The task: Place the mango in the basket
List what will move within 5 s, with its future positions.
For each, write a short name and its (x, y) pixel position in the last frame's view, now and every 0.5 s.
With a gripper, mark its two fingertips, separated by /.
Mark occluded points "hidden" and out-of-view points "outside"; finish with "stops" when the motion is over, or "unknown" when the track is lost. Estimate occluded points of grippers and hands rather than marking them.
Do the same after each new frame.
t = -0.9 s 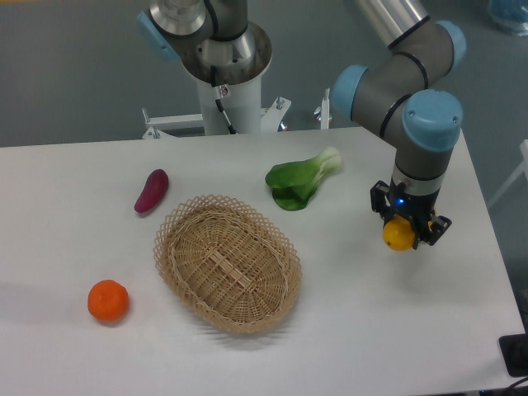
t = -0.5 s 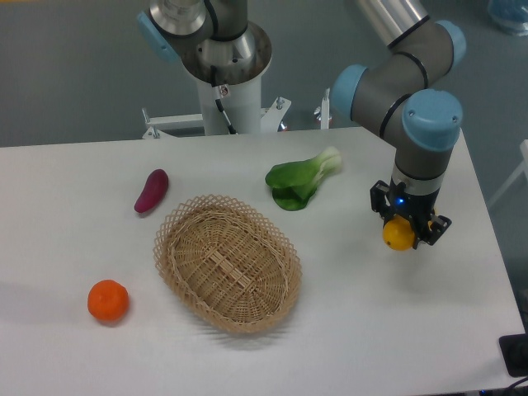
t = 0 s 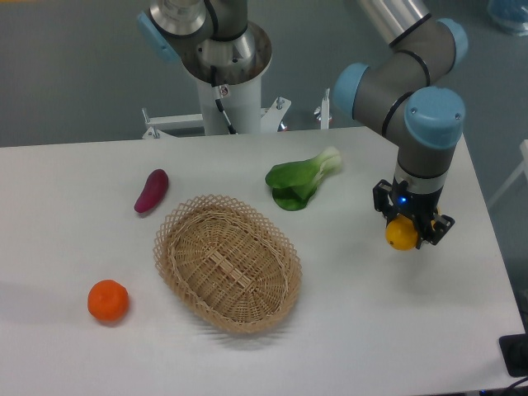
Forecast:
yellow mango: (412, 225) (411, 226) (398, 233) (356, 246) (315, 259) (257, 260) (220, 255) (213, 255) stops
gripper: (417, 242)/(395, 229) (415, 243)/(394, 230) (401, 250)/(379, 238) (373, 260)/(351, 249) (327, 275)/(306, 262) (261, 279)/(240, 265) (218, 272)/(198, 256) (222, 274)/(190, 247) (238, 283)/(204, 258) (284, 291)/(245, 267) (348, 276)/(306, 250)

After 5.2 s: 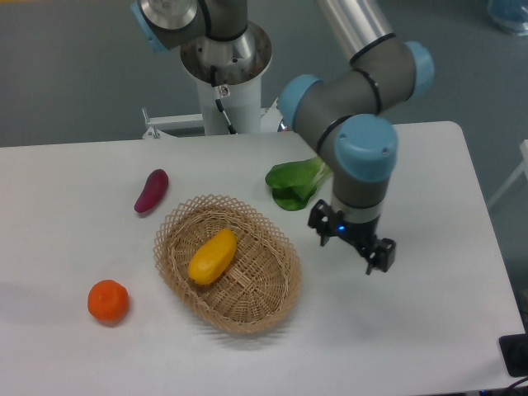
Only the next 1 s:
gripper: (369, 268)/(327, 242) (407, 251)/(365, 225) (419, 246)/(379, 219)

